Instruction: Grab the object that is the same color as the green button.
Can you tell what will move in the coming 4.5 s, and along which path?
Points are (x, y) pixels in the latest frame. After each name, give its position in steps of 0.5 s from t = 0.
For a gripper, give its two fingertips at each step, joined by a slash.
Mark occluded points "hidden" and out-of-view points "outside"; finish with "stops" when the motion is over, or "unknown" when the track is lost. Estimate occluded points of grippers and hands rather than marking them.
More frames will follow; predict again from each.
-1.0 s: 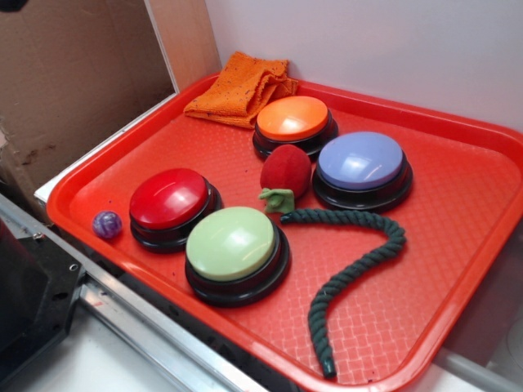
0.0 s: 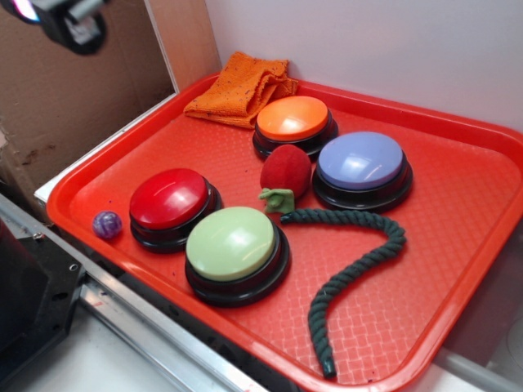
dark green rope: (348, 268) (348, 268) (348, 268) (348, 268) (348, 268) (350, 269) (351, 269) (337, 257) (275, 192) (212, 109)
red plush strawberry: (284, 177) (284, 177) (284, 177) (284, 177) (284, 177) (284, 177) (284, 177) (284, 177) (282, 176) (264, 172)
robot's right gripper: (58, 21)/(100, 44) (178, 82)/(221, 114) (260, 164)/(312, 207) (317, 212)/(365, 264) (348, 243)/(393, 296) (369, 261)/(404, 303) (379, 272)/(396, 291) (365, 271)/(378, 286) (290, 159)/(303, 170) (194, 52)/(208, 59)

